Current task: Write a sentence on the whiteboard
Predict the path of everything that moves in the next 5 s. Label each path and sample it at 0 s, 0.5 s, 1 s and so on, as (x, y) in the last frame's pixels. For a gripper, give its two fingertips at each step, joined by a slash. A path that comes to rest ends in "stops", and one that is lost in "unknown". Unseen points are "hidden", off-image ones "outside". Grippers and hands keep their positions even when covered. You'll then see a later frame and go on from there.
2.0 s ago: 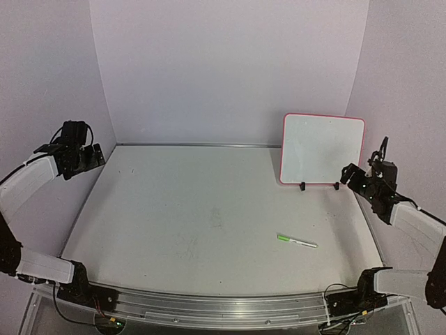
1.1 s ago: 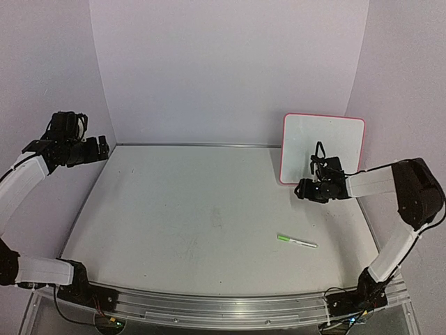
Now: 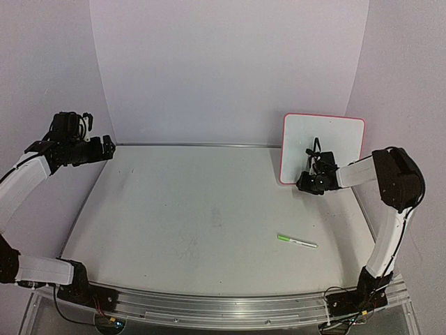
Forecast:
pink-framed whiteboard: (321, 150) (321, 150) (320, 150) (312, 155) (284, 161) (244, 169) (240, 171) (236, 174) stops
right gripper: (297, 186)/(307, 184) (299, 186)/(305, 185) (298, 187)/(302, 186) (287, 194)/(292, 193) (261, 204)/(266, 203) (222, 216)/(226, 214) (224, 219)/(229, 217) (225, 222)/(232, 219) (276, 236)/(284, 230) (284, 243)/(291, 237) (285, 244)/(290, 238)

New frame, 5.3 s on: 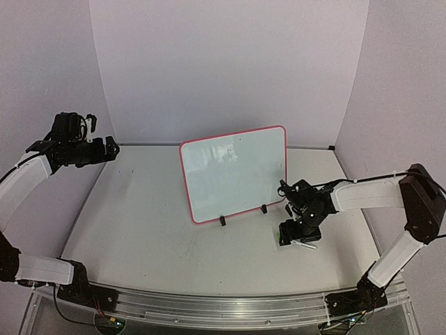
white marker: (299, 243) (291, 251) (278, 246) (264, 242) (233, 240) (223, 242) (221, 231) (218, 213) (215, 196) (213, 187) (211, 188)
green marker cap: (284, 238) (277, 239) (265, 233) (252, 225) (218, 224) (207, 226) (204, 216) (200, 202) (196, 187) (192, 180) (190, 180)
left gripper: (119, 150)/(117, 148) (121, 151)/(118, 149) (137, 173)/(136, 170) (155, 196)/(154, 194) (189, 220)/(188, 217) (205, 224)/(205, 221) (204, 214)/(204, 211) (200, 200)/(200, 197) (195, 187)/(195, 183) (190, 180)/(190, 175) (188, 180)/(188, 176)
right gripper: (285, 243)/(289, 238) (282, 248)/(285, 244) (271, 244)/(274, 240) (259, 240)/(261, 236) (228, 239)/(230, 235) (217, 241)/(219, 237) (213, 230)/(215, 226) (209, 214)/(210, 210) (205, 198)/(206, 194) (203, 188)/(203, 184) (203, 187)/(204, 183)

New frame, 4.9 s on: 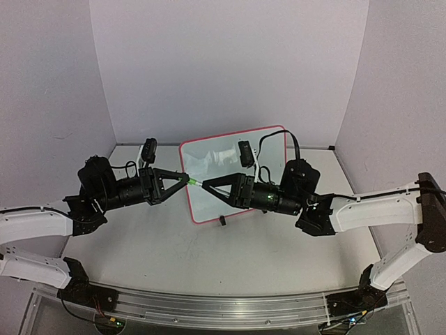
white marker: (211, 188) (212, 188) (213, 189) (220, 192) (237, 192) (247, 192) (247, 195) (242, 200) (242, 200) (239, 193) (234, 179)
green marker cap: (190, 180) (190, 179) (189, 178) (181, 173) (154, 167) (143, 201) (144, 210) (147, 217) (149, 219) stops
left gripper: (187, 181)/(187, 176) (188, 179)/(188, 175) (188, 178)/(187, 173) (180, 172)/(180, 168) (155, 167)/(154, 163) (143, 201)/(144, 198) (143, 209)/(146, 207) (145, 217)/(151, 215) (140, 214)/(152, 214) (146, 202)/(157, 201) (162, 186)/(169, 184)
right gripper: (203, 186)/(203, 182) (204, 188)/(205, 184) (207, 190)/(208, 186) (219, 195)/(219, 190) (234, 195)/(235, 190) (244, 195)/(245, 191) (244, 197)/(245, 193) (239, 202)/(240, 198) (239, 202)/(240, 198) (237, 195)/(237, 192) (231, 182)/(232, 178)

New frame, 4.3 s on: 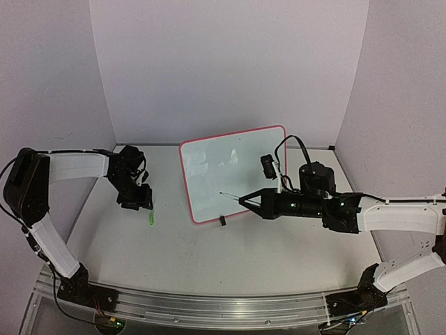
white marker: (242, 200) (236, 186) (231, 172) (225, 158) (217, 161) (212, 161) (211, 156) (210, 159) (212, 170) (213, 164) (210, 158)
left gripper: (138, 209)/(152, 209) (154, 193)/(164, 192) (171, 177)/(175, 175) (187, 161)/(187, 158) stops
right gripper: (239, 202)/(240, 198) (234, 188)/(234, 184) (228, 175)/(229, 171) (223, 161)/(224, 157) (216, 164)/(216, 160) (210, 163)/(211, 159) (208, 158)/(209, 155) (208, 162)/(208, 158) (209, 172)/(210, 169) (210, 167)/(210, 164) (207, 161)/(208, 157)

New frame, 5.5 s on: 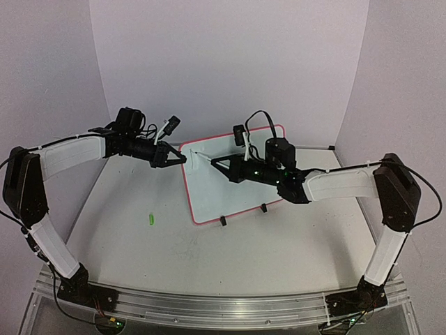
white marker: (214, 161) (212, 165) (212, 168) (218, 164) (219, 164) (218, 167) (219, 171) (220, 170) (219, 166) (220, 162) (225, 160)
right gripper: (211, 164)/(212, 160) (210, 167)/(210, 164) (209, 170)/(210, 167) (215, 167)/(215, 163) (216, 166)/(217, 163) (215, 170)/(216, 166) (215, 174)/(216, 170) (216, 173)/(217, 169) (217, 168)/(217, 164) (217, 165)/(218, 161) (223, 162)/(224, 159)

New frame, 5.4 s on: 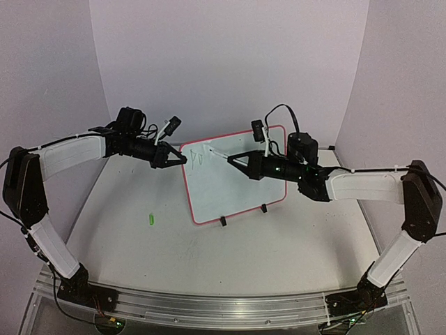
white marker: (229, 158) (227, 159) (225, 159) (223, 162) (225, 166) (225, 171) (226, 171) (228, 167) (228, 165) (229, 166) (230, 170)
right gripper: (227, 161)/(228, 157) (225, 162)/(226, 158) (223, 162)/(223, 159) (220, 165)/(221, 161) (223, 168)/(223, 165) (222, 174)/(223, 170) (223, 173)/(223, 170) (225, 169)/(225, 166) (225, 168)/(226, 164) (226, 168)/(227, 165) (226, 172)/(227, 168)

